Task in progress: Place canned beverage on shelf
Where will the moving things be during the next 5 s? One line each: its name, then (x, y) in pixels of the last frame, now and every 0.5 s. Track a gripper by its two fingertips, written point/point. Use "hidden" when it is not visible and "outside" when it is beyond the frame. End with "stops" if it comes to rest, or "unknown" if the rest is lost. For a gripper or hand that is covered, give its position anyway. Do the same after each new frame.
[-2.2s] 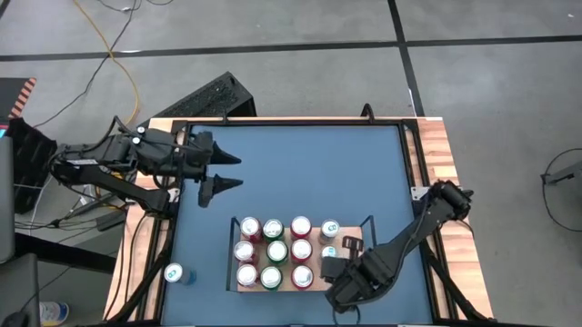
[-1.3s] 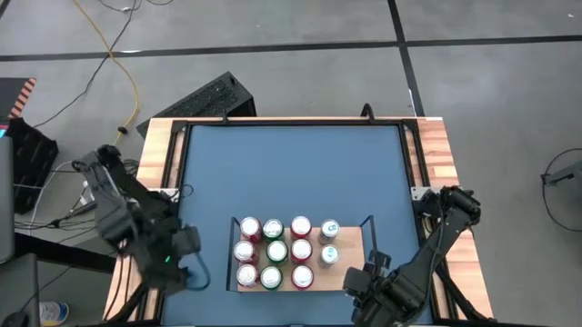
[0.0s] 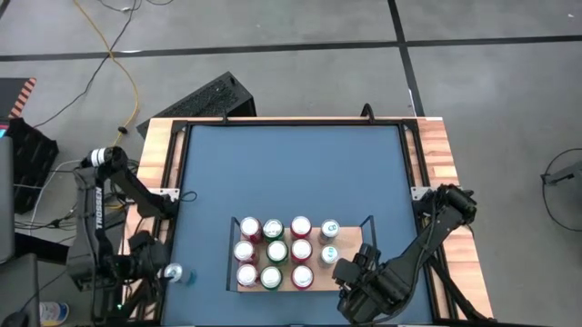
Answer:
slim blue and silver can: (180, 274) (180, 274) (180, 274) (180, 274) (183, 277) (188, 282) (206, 281) (226, 276) (246, 271) (252, 253) (253, 215)
robot's left gripper: (166, 257)/(172, 278) (172, 257)/(178, 282) (174, 260)/(180, 283) (174, 266)/(179, 289) (176, 270)/(179, 285) (184, 275)/(189, 289) (194, 270)/(197, 286) (219, 250)/(220, 267) (241, 248)/(237, 267) (261, 230)/(256, 249) (240, 206)/(239, 225)
robot's right gripper: (341, 285)/(350, 264) (338, 283)/(346, 263) (338, 284)/(346, 264) (338, 284)/(346, 264) (337, 286)/(345, 266) (334, 289)/(341, 269) (324, 287)/(327, 262) (286, 251)/(289, 222) (282, 251)/(283, 222) (290, 263)/(288, 234) (314, 259)/(316, 231)

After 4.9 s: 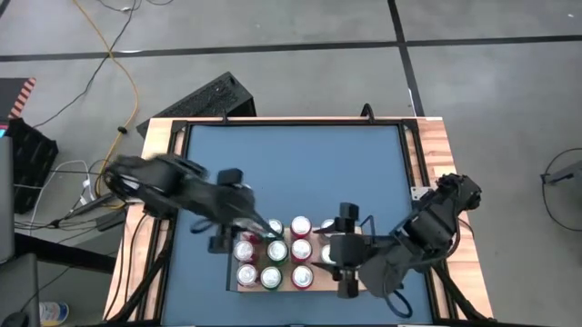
slim blue and silver can: (256, 230) (241, 153) (275, 145) (293, 159) (300, 168) (300, 173) stops
robot's left gripper: (249, 212)/(247, 230) (229, 143)/(235, 160) (269, 135)/(273, 148) (293, 151)/(295, 164) (301, 155)/(303, 169) (305, 157)/(306, 173) (299, 150)/(301, 168) (257, 130)/(265, 152) (235, 136)/(245, 157) stops
robot's right gripper: (310, 258)/(312, 230) (313, 241)/(318, 214) (348, 177)/(356, 151) (389, 149)/(395, 123) (396, 144)/(402, 118) (392, 148)/(398, 121) (389, 142)/(397, 116) (328, 156)/(330, 133) (299, 168)/(297, 150) stops

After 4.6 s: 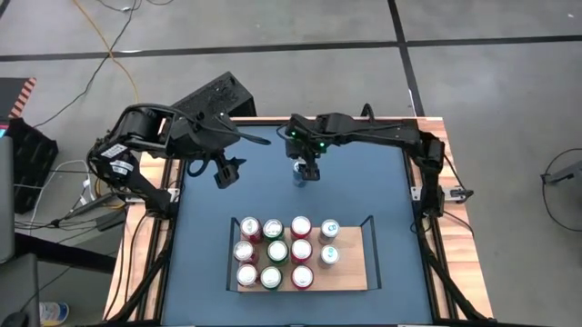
slim blue and silver can: (300, 173) (300, 173) (300, 173) (300, 173) (300, 173) (313, 171) (336, 185) (344, 234) (341, 263) (337, 269) (333, 275)
robot's left gripper: (237, 138)/(246, 160) (236, 135)/(245, 158) (236, 134)/(245, 157) (236, 134)/(245, 157) (236, 134)/(245, 157) (236, 134)/(245, 157) (237, 134)/(245, 157) (237, 134)/(244, 158) (237, 137)/(245, 160) (239, 152)/(248, 174) (236, 174)/(244, 196)
robot's right gripper: (298, 170)/(297, 153) (296, 166)/(295, 149) (293, 172)/(293, 156) (298, 174)/(298, 158) (299, 173)/(299, 162) (306, 166)/(305, 154) (341, 182)/(341, 168) (352, 237)/(349, 220) (354, 284)/(353, 267) (344, 297)/(343, 281) (334, 295)/(334, 279)

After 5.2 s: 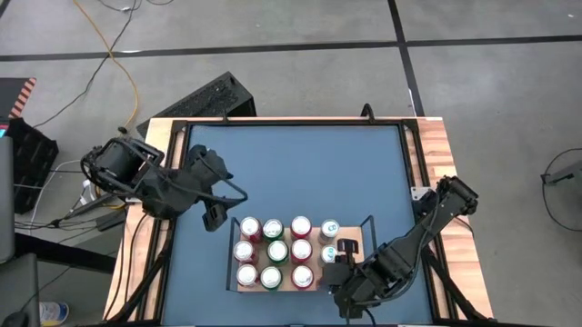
robot's left gripper: (234, 177)/(243, 200) (233, 177)/(242, 201) (233, 173)/(243, 196) (233, 173)/(243, 196) (233, 173)/(243, 196) (233, 173)/(243, 196) (234, 174)/(243, 197) (250, 203)/(246, 235) (224, 218)/(207, 255) (195, 180)/(176, 214) (188, 178)/(169, 202)
robot's right gripper: (332, 290)/(332, 274) (334, 288)/(333, 273) (331, 286)/(331, 271) (330, 284)/(330, 266) (331, 286)/(331, 268) (331, 288)/(331, 267) (344, 289)/(344, 267) (354, 277)/(351, 253) (401, 228)/(388, 200) (424, 194)/(410, 169) (431, 189)/(414, 170)

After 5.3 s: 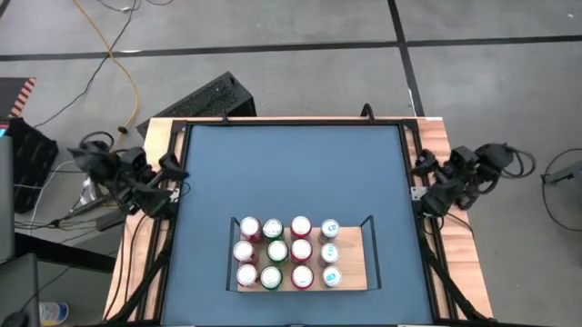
robot's left gripper: (190, 175)/(173, 192) (207, 188)/(196, 203) (219, 204)/(210, 219) (224, 209)/(217, 221) stops
robot's right gripper: (427, 188)/(411, 173) (396, 201)/(387, 185) (377, 219)/(370, 203) (374, 223)/(368, 207) stops

